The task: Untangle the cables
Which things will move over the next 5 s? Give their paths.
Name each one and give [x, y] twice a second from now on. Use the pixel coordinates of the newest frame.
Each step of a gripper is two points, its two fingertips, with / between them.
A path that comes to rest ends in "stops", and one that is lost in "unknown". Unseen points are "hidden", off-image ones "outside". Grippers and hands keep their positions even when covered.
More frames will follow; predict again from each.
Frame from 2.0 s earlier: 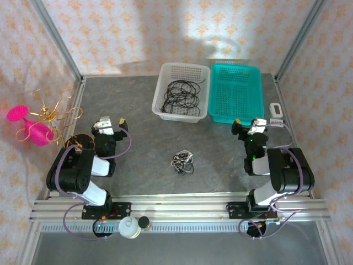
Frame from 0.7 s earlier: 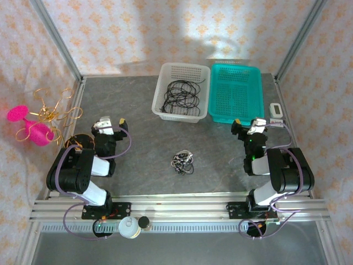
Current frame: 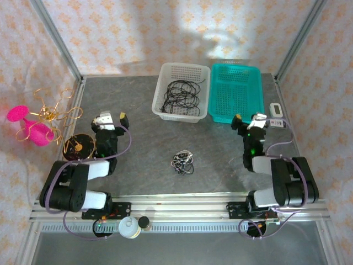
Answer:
black cable: [184, 164] [184, 164] [184, 164] [184, 164] [181, 156] [178, 147] [176, 142] [174, 136] [172, 129] [172, 125] [172, 118]
black cable: [182, 162] [182, 162] [182, 162] [182, 162] [181, 158] [179, 154] [177, 154] stops
black cable: [181, 164] [181, 164] [181, 164] [181, 164] [180, 159] [178, 155] [176, 155] [174, 155] stops
robot's left gripper: [100, 117]/[120, 114] [103, 119]/[119, 113] [142, 134]/[157, 136] [146, 136]/[160, 139] [149, 138]/[162, 141] [161, 121]/[171, 128] [171, 126]/[177, 133] [171, 120]/[171, 120] [170, 110]/[170, 110] [170, 108]/[170, 108] [168, 107]/[168, 107]
robot's right gripper: [240, 116]/[258, 121] [224, 117]/[236, 122] [189, 157]/[197, 156] [184, 166]/[190, 164] [188, 163]/[189, 163] [183, 135]/[183, 135] [183, 129]/[183, 129] [183, 123]/[190, 119] [179, 112]/[188, 109] [178, 104]/[185, 104] [189, 98]/[190, 98]

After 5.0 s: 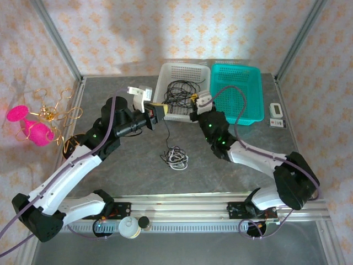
black cable: [172, 117] [175, 113] [179, 107] [183, 103] [184, 97] [185, 91] [179, 90] [177, 90] [179, 91] [182, 91] [182, 92]
robot's left gripper: [166, 106]/[166, 106] [169, 116]/[169, 116] [179, 120]/[179, 120] [185, 122]/[185, 122] [180, 108]/[180, 108] [171, 93]/[171, 93] [164, 86]/[164, 86] [163, 68]/[163, 68] [170, 47]/[170, 47] [180, 74]/[180, 74] [171, 87]/[180, 86]
robot's right gripper: [195, 95]/[195, 95] [200, 75]/[201, 74] [195, 66]/[195, 65] [190, 59]/[191, 55] [213, 70]/[239, 55] [232, 78]/[258, 76] [233, 72]/[255, 71] [212, 108]/[223, 106] [196, 128]/[206, 125] [203, 128]/[214, 127] [199, 134]/[209, 133]

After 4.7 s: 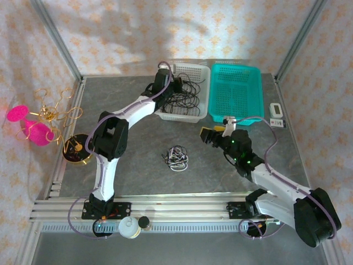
black cable: [175, 155] [175, 155] [175, 155] [175, 155] [176, 151] [180, 142] [184, 142] [183, 139] [181, 134] stops
black cable: [175, 157] [175, 157] [175, 157] [175, 157] [175, 154] [180, 146] [184, 146] [183, 143] [181, 139] stops
white cable: [178, 160] [178, 160] [178, 160] [178, 160] [178, 157] [181, 149] [183, 149] [181, 147] [179, 142] [177, 143] [179, 147]
robot's left gripper: [179, 80]/[179, 80] [169, 85]/[179, 83] [162, 83]/[175, 81] [159, 109]/[171, 108] [158, 114]/[170, 113] [159, 115]/[170, 117] [171, 127]/[177, 133] [180, 123]/[186, 130] [182, 121]/[182, 121] [180, 115]/[180, 115] [180, 118]/[180, 118]
robot's right gripper: [203, 128]/[214, 128] [199, 135]/[207, 135] [186, 146]/[193, 144] [185, 152]/[189, 149] [185, 150]/[185, 149] [187, 133]/[187, 133] [187, 130]/[187, 130] [186, 132]/[186, 132] [189, 123]/[191, 122] [183, 124]/[190, 120] [180, 122]/[188, 119]

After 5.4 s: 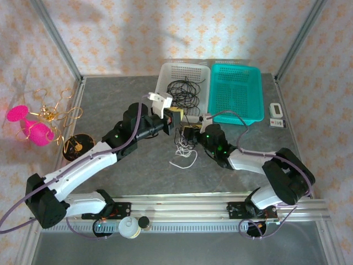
black cable: [183, 131] [176, 119] [170, 112] [172, 101] [167, 89] [163, 79] [164, 74] [160, 64] [147, 63] [161, 76] [161, 96]
black cable: [186, 141] [183, 142] [186, 152] [191, 154] [194, 156] [197, 157] [199, 158] stops
white cable: [184, 151] [182, 148] [189, 152] [191, 152] [193, 152] [194, 152] [195, 152] [197, 152] [197, 152] [198, 151] [196, 149]
robot's left gripper: [182, 110]/[182, 110] [176, 90]/[176, 90] [169, 71]/[169, 71] [164, 62]/[164, 62] [151, 37]/[151, 37] [143, 14]/[143, 14] [152, 12]/[152, 12] outside outside [151, 18]/[151, 18] [158, 47]/[158, 47]
robot's right gripper: [186, 127]/[193, 127] [185, 131]/[196, 130] [190, 137]/[201, 136] [194, 138]/[207, 136] [197, 142]/[210, 140] [197, 146]/[210, 144] [200, 135]/[212, 133] [211, 140]/[214, 140] [205, 141]/[213, 143] [204, 125]/[216, 126] [190, 109]/[199, 98]

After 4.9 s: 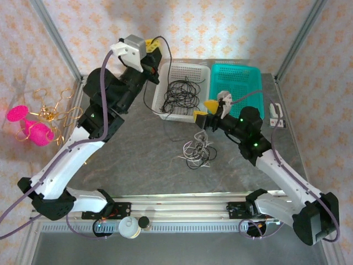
black cable: [161, 92] [161, 107] [163, 108] [163, 111] [166, 112] [166, 112] [167, 114] [169, 116] [182, 114] [193, 112] [190, 111]
robot's left gripper: [157, 40]/[157, 40] [164, 60]/[164, 60] [164, 63]/[164, 63] [167, 72]/[167, 72] [168, 74]/[168, 74] [168, 75]/[168, 75] [173, 82]/[173, 82] [173, 87]/[173, 87] [167, 105]/[180, 114] [165, 119]/[178, 124] [169, 122]/[180, 126]
robot's right gripper: [194, 112]/[204, 104] [173, 110]/[181, 94] [181, 107]/[192, 100] [205, 131]/[220, 132] [200, 122]/[214, 122] [192, 134]/[205, 128] [180, 119]/[189, 105] [180, 97]/[183, 95] [195, 88]/[195, 88] [197, 93]/[198, 93] [197, 88]/[198, 88]

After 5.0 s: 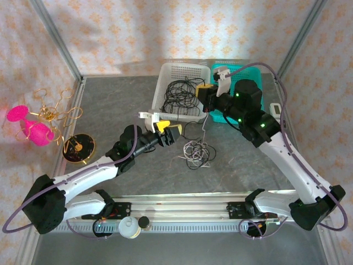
black cable: [190, 111] [184, 112] [185, 112] [185, 111] [186, 108] [198, 100] [202, 96] [206, 102] [209, 108] [207, 110] [203, 111]
black cable: [201, 157] [201, 157] [201, 157] [201, 157] [201, 157] [201, 157] [215, 152] stops
white cable: [197, 146] [197, 146] [197, 146] [197, 146] [197, 145] [201, 144] [221, 141] [220, 142] stops
robot's left gripper: [169, 122]/[180, 126] [169, 125]/[180, 125] [171, 132]/[180, 129] [174, 139]/[181, 136] [174, 139]/[175, 139] [156, 126]/[156, 126] [135, 116]/[135, 116] [126, 113]/[126, 113] [145, 124]/[161, 130] [166, 92]/[180, 104] [190, 93]/[198, 109]
robot's right gripper: [197, 88]/[198, 88] [197, 88]/[197, 88] [197, 88]/[197, 87] [196, 86]/[197, 86] [200, 84]/[201, 84] [233, 76]/[233, 76] [245, 75]/[245, 75] [242, 77]/[243, 77] [220, 80]/[220, 80] [211, 84]/[212, 84] [210, 86]/[210, 85]

